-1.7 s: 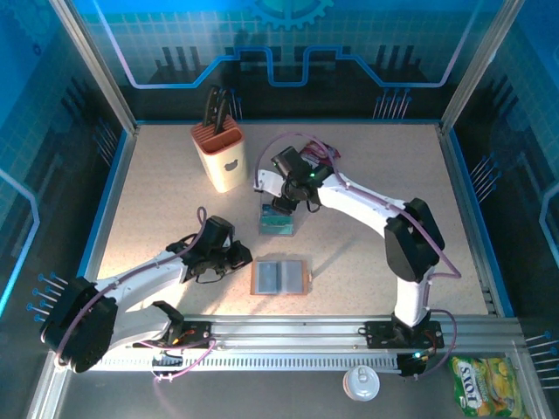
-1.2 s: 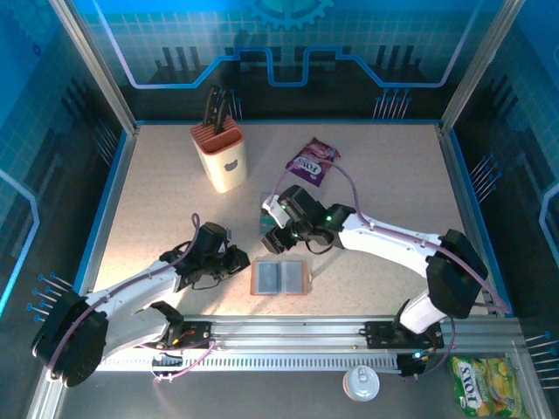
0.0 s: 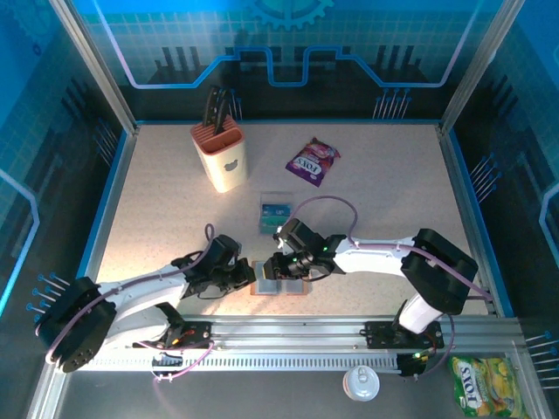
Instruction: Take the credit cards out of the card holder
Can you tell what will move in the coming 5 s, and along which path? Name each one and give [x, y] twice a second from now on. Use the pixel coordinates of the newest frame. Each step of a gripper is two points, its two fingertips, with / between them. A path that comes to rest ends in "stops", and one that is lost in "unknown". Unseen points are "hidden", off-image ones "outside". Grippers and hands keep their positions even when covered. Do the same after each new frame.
brown card holder: [279, 278] [280, 278] [281, 278] [281, 278] [282, 278] [282, 278] [283, 278] [285, 278] [285, 278] [293, 275] [295, 275]
blue credit card: [267, 277] [268, 277] [269, 277] [270, 277] [272, 277] [273, 277] [273, 277] [274, 278] [274, 278] [283, 275] [285, 275]
robot's left gripper: [254, 279]/[255, 279] [251, 281]/[252, 280] [253, 280]/[254, 280] [253, 280]/[254, 280] [252, 280]/[253, 280] [257, 275]/[262, 272] [266, 276]/[272, 273] [271, 274]/[276, 272] [283, 270]/[288, 268] [305, 268]/[310, 266] [303, 270]/[315, 267]
robot's right gripper: [266, 275]/[273, 275] [266, 277]/[273, 277] [267, 278]/[275, 278] [270, 279]/[280, 280] [276, 281]/[286, 281] [277, 282]/[286, 282] [277, 281]/[286, 282] [282, 276]/[291, 276] [300, 265]/[309, 266] [317, 263]/[325, 264] [318, 264]/[326, 266]

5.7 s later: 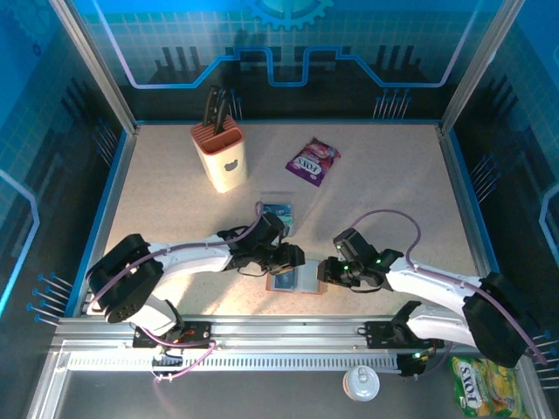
brown card holder: [295, 275] [291, 275] [286, 274] stops
blue credit card: [285, 275] [280, 275] [276, 274] stops
robot's left gripper: [292, 267]/[303, 263] [278, 267]/[289, 263] [262, 270]/[271, 266] [261, 271]/[267, 268] [264, 272]/[268, 270] [264, 273]/[265, 272] [262, 275]/[263, 275] stops
robot's right gripper: [320, 275]/[329, 277] [317, 275]/[323, 277] [315, 275]/[320, 276] [309, 271]/[314, 272] [310, 262]/[319, 263] [290, 262]/[299, 263] [276, 273]/[283, 273] [271, 274]/[278, 275] [273, 274]/[280, 274] [275, 275]/[282, 275] [279, 275]/[287, 275]

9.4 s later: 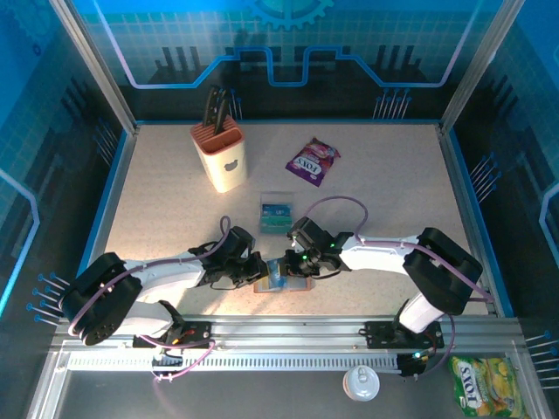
blue credit card: [279, 273] [283, 271] [294, 271] [293, 253] [290, 242] [285, 230] [280, 210] [278, 202] [277, 205] [276, 210] [276, 210]
robot's left gripper: [266, 274]/[267, 274] [266, 274]/[267, 274] [266, 274]/[267, 273] [260, 261]/[262, 260] [259, 262]/[262, 262] [261, 264]/[263, 263] [258, 266]/[261, 265] [258, 262]/[260, 261] stops
robot's right gripper: [282, 272]/[285, 272] [285, 270]/[287, 270] [295, 269]/[296, 269] [296, 250]/[296, 250] [295, 243]/[295, 242] [290, 227]/[290, 227] [283, 205]/[283, 204] [280, 196]/[280, 196] [284, 203]/[285, 199] [290, 204]/[292, 198] [289, 230]/[294, 224]

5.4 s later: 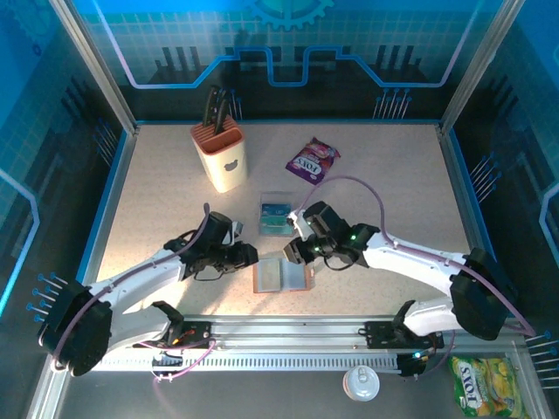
robot's left gripper: [251, 262]/[257, 259] [248, 250]/[258, 250] [239, 242]/[257, 242] [241, 242]/[261, 244] [242, 241]/[263, 242] [250, 237]/[270, 238] [244, 249]/[257, 247] [254, 264]/[257, 262] [255, 272]/[255, 272] stops
robot's right gripper: [287, 251]/[293, 247] [284, 256]/[291, 251] [288, 248]/[298, 240] [292, 249]/[307, 239] [293, 249]/[310, 238] [286, 251]/[304, 241] [289, 257]/[306, 251] [279, 261]/[294, 258] [267, 268]/[278, 266] [263, 270]/[274, 269] [268, 272]/[279, 271]

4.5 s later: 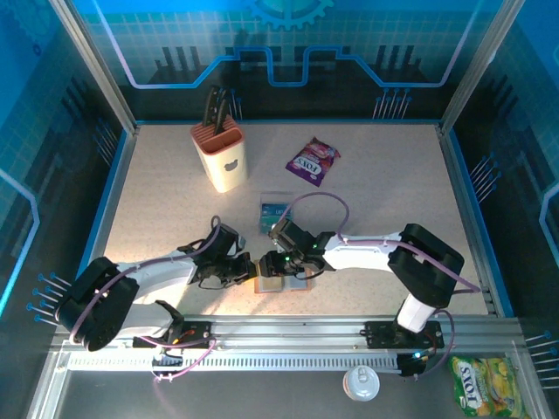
robot's left gripper: [256, 276]/[256, 276] [255, 276]/[256, 276] [255, 276]/[256, 276] [255, 276]/[255, 276] [254, 275]/[255, 275] [253, 275]/[253, 275] [253, 275]/[254, 275] [253, 275]/[254, 275] [250, 271]/[254, 269] [258, 269]/[263, 265] [261, 271]/[266, 266]
robot's right gripper: [263, 270]/[274, 269] [268, 272]/[279, 271] [278, 269]/[288, 269] [268, 273]/[276, 273] [273, 272]/[282, 272] [278, 273]/[286, 273] [269, 273]/[276, 273] [276, 275]/[282, 274] stops

